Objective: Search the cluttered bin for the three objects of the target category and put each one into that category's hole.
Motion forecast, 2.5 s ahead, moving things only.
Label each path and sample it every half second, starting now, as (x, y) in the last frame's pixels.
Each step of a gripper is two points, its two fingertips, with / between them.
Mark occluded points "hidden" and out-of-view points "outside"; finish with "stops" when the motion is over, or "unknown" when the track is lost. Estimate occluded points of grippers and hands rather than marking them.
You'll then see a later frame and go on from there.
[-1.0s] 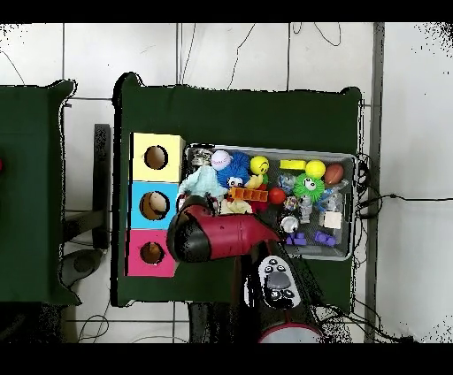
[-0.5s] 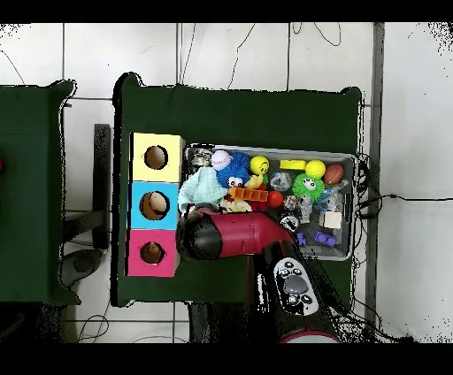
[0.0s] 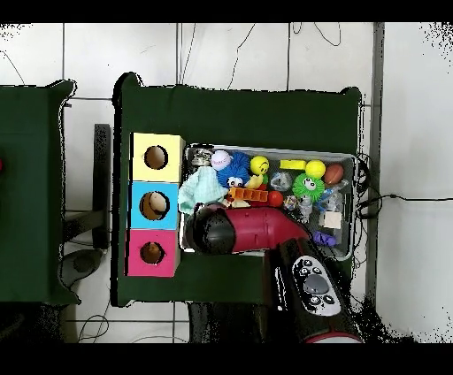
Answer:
gripper: (211, 206)/(225, 207) (206, 185)/(221, 186) (210, 169)/(225, 170) (230, 160)/(246, 161) (247, 164)/(262, 164) (252, 170)/(266, 169)

